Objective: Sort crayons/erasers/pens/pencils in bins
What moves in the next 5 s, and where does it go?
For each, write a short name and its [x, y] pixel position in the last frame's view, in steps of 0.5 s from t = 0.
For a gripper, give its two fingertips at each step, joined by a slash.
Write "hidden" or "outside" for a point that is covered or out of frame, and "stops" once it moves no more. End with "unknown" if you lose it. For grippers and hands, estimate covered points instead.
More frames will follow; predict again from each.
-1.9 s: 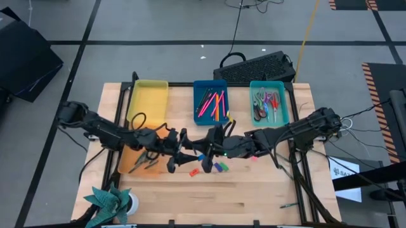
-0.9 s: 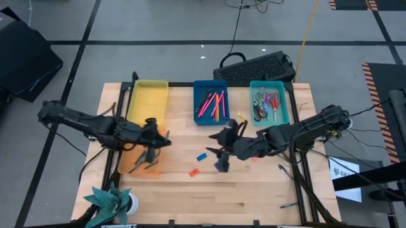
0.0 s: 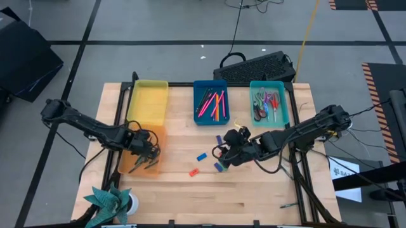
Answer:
dark green pen: [282, 157] [282, 157] [282, 157] [282, 157] hidden hidden hidden [201, 134] [198, 134] [196, 135] [181, 138]
robot's left gripper: [148, 152]/[149, 152] [145, 150]/[150, 152] [162, 127]/[167, 130] [169, 124]/[171, 127] [167, 122]/[168, 125] [155, 107]/[158, 115] [161, 111]/[165, 121] [184, 126]/[184, 137] [197, 135]/[196, 144] [199, 139]/[199, 143] [193, 140]/[193, 141]
robot's right gripper: [218, 147]/[223, 140] [251, 152]/[257, 146] [280, 159]/[284, 152] [278, 159]/[282, 154] [282, 160]/[284, 158] [282, 155]/[282, 155] [246, 139]/[247, 138] [206, 126]/[206, 126] [199, 130]/[199, 130] [197, 131]/[197, 130] [200, 139]/[201, 132]

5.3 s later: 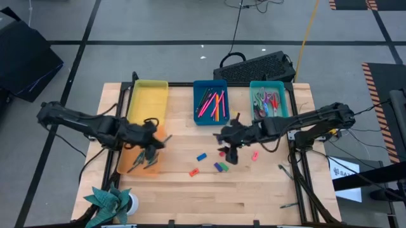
dark green pen: [165, 141] [148, 154] [142, 156] [143, 155] [143, 153] stops
robot's left gripper: [166, 146]/[166, 147] [144, 149]/[145, 150] [139, 153]/[146, 158] [162, 141]/[168, 146] [164, 141]/[169, 147] [164, 140]/[169, 146] [164, 140]/[169, 146] [167, 138]/[172, 144] [168, 136]/[173, 142] [169, 135]/[174, 140] [170, 133]/[175, 138]
robot's right gripper: [217, 150]/[218, 141] [230, 154]/[232, 146] [248, 157]/[250, 148] [276, 164]/[281, 158] [277, 169]/[280, 165] [278, 167]/[280, 164] [278, 168]/[280, 165] [279, 163]/[280, 160] [281, 152]/[282, 147] [274, 146]/[275, 139] [277, 145]/[277, 143]

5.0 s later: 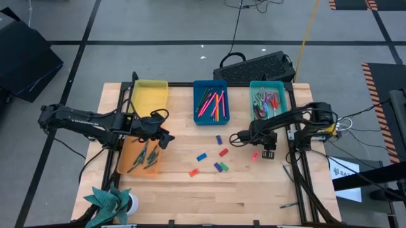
robot's left gripper: [170, 133]/[175, 138] [170, 134]/[175, 139] [170, 134]/[174, 140] [170, 134]/[174, 140] [170, 133]/[174, 138] [170, 136]/[174, 142] [170, 136]/[174, 142] [170, 136]/[174, 142] [170, 136]/[174, 142] [176, 124]/[179, 130] [178, 114]/[180, 122]
robot's right gripper: [277, 145]/[277, 143] [264, 145]/[264, 144] [272, 145]/[272, 139] [272, 145]/[273, 141] [273, 145]/[273, 141] [272, 148]/[272, 144] [274, 152]/[274, 148] [278, 154]/[279, 150] [280, 155]/[281, 153] [278, 153]/[278, 152] [254, 147]/[255, 147]

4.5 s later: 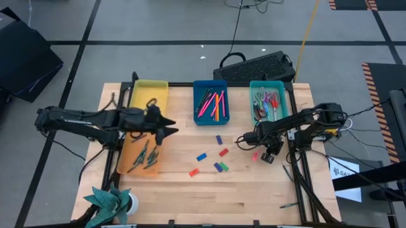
dark green pen: hidden hidden hidden hidden hidden [184, 134] [182, 133] [182, 133] [182, 132] [179, 134] [166, 144]
robot's left gripper: [176, 124]/[179, 130] [178, 114]/[180, 122] [168, 111]/[169, 121] [160, 125]/[160, 135] [174, 135]/[175, 141] [185, 134]/[187, 136] [183, 130]/[185, 132] [182, 131]/[184, 133] stops
robot's right gripper: [278, 153]/[278, 152] [254, 147]/[255, 147] [221, 145]/[221, 145] [179, 150]/[179, 149] [177, 138]/[178, 137] [179, 132]/[180, 130] [181, 133]/[181, 132] [179, 130]/[179, 129] [179, 130]/[179, 129] [179, 132]/[180, 129] [194, 145]/[195, 134]

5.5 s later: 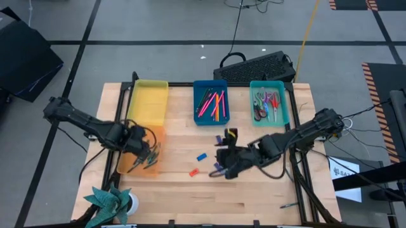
dark green pen: [288, 173] [288, 173] [288, 173] [288, 173] [288, 173] [278, 167] [253, 148] [231, 133] [213, 139] [203, 141] [203, 141]
robot's left gripper: [136, 146]/[140, 148] [137, 143]/[144, 148] [146, 134]/[153, 140] [150, 133]/[156, 139] [151, 128]/[155, 133] [155, 116]/[158, 123] [183, 111]/[186, 121] [204, 120]/[204, 132] [203, 138]/[201, 149] [201, 140]/[200, 151] [207, 144]/[207, 148]
robot's right gripper: [215, 155]/[215, 145] [243, 166]/[248, 156] [278, 176]/[283, 168] [287, 172]/[291, 165] [286, 177]/[288, 174] [276, 175]/[277, 175] [251, 153]/[252, 152] [231, 131]/[231, 130] [209, 140]/[209, 140] [202, 142]/[202, 141] [202, 141]/[202, 140]

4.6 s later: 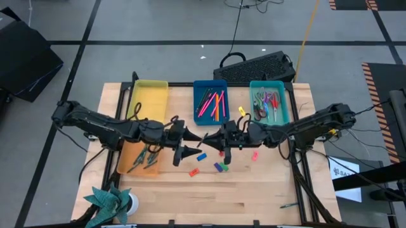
dark green pen: [202, 141] [203, 141] [178, 143] hidden hidden [147, 159] stops
dark green pen: [289, 205] [289, 205] [289, 205] hidden hidden hidden hidden [247, 173] [218, 151] [213, 141] [206, 136]
robot's left gripper: [202, 140]/[202, 151] [206, 146]/[206, 148] [179, 147]/[179, 148] [142, 151]/[143, 152] [137, 150]/[144, 155] [138, 146]/[145, 151] [153, 132]/[159, 136] [191, 132]/[192, 143] [210, 145]/[209, 158] [214, 144]/[213, 154] [215, 142]/[215, 143]
robot's right gripper: [202, 140]/[202, 140] [202, 142]/[202, 141] [213, 156]/[213, 147] [250, 183]/[249, 173] [276, 210]/[273, 200] [287, 210]/[287, 201] [281, 198]/[282, 198] [245, 173]/[246, 172] [217, 149]/[217, 148] [212, 139]/[212, 138] [211, 133]/[212, 131]

